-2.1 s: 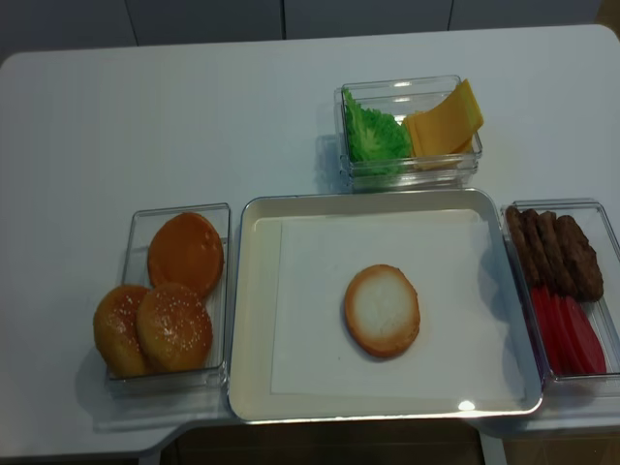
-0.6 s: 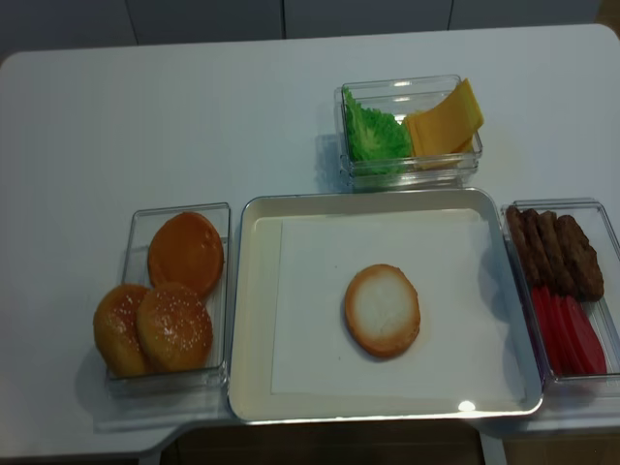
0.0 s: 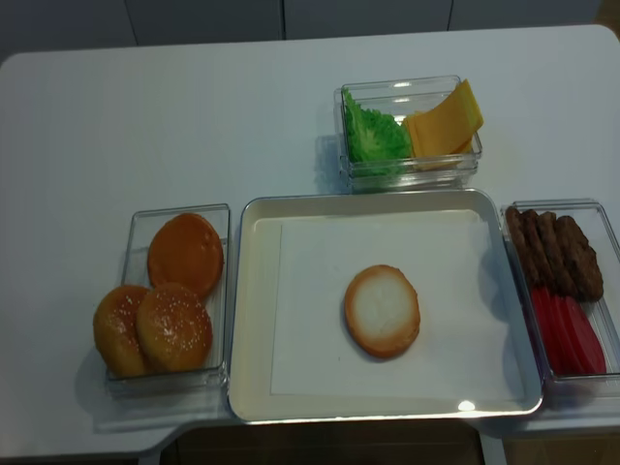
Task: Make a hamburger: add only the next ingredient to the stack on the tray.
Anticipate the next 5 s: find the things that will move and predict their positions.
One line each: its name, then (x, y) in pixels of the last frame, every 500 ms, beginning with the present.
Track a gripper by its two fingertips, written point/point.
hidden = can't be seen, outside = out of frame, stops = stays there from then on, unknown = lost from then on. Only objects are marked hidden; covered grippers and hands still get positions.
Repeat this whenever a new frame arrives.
black robot gripper: outside outside (549, 290)/(591, 289) (525, 311)/(563, 306) (524, 314)/(559, 308) (530, 310)/(551, 307) (529, 312)/(547, 308) (528, 313)/(547, 309) (524, 317)/(542, 313) (528, 310)/(541, 307) (527, 308)/(547, 305)

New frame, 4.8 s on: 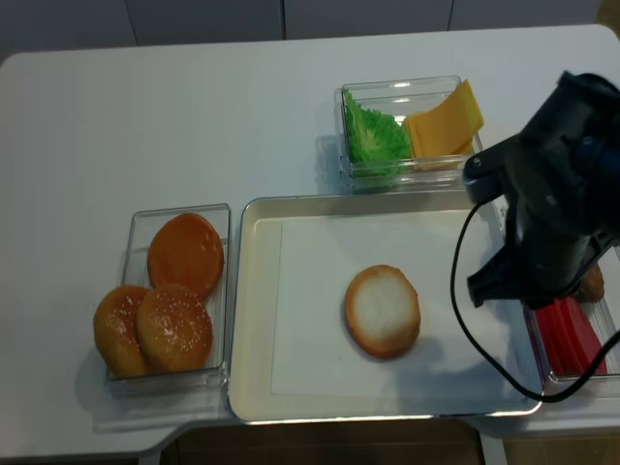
black robot gripper: (530, 306)/(540, 304) (525, 311)/(555, 305) (522, 318)/(557, 311) (523, 322)/(553, 315) (525, 319)/(552, 314) (524, 317)/(553, 311) (523, 314)/(555, 308) (521, 320)/(555, 313) (529, 336)/(559, 329) (542, 342)/(560, 337) (549, 337)/(561, 334)

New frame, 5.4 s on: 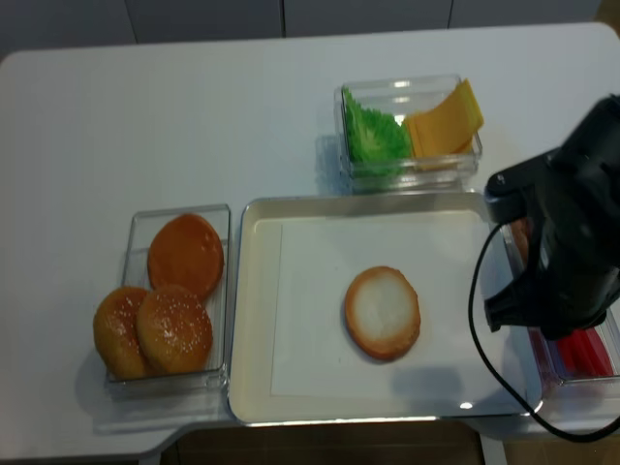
red tomato slice: (558, 329) (556, 323) (538, 291) (499, 289) (447, 284) (419, 285) (415, 287) (412, 287) (403, 297) (396, 302) (396, 302)
black robot gripper: (551, 331)/(563, 328) (550, 322)/(563, 320) (534, 286)/(546, 285) (495, 282)/(507, 281) (441, 283)/(453, 281) (414, 287)/(425, 283) (410, 289)/(421, 284) (406, 289)/(419, 284) (402, 297)/(424, 285) (394, 308)/(431, 284) (418, 270)/(460, 252)

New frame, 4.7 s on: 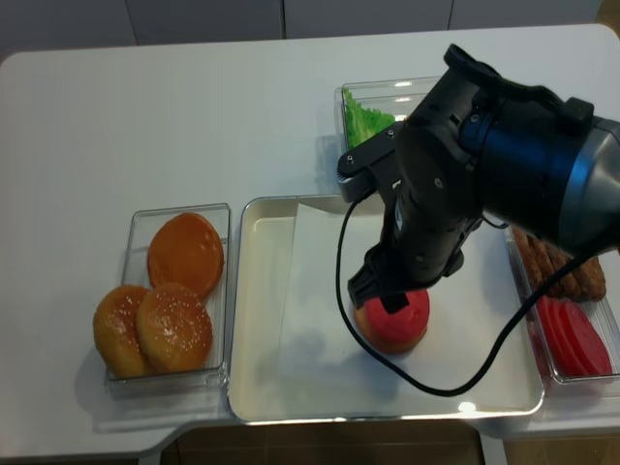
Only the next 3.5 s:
black robot gripper: (391, 311)/(434, 284) (433, 247)/(474, 234) (532, 213)/(575, 210) outside outside outside outside outside

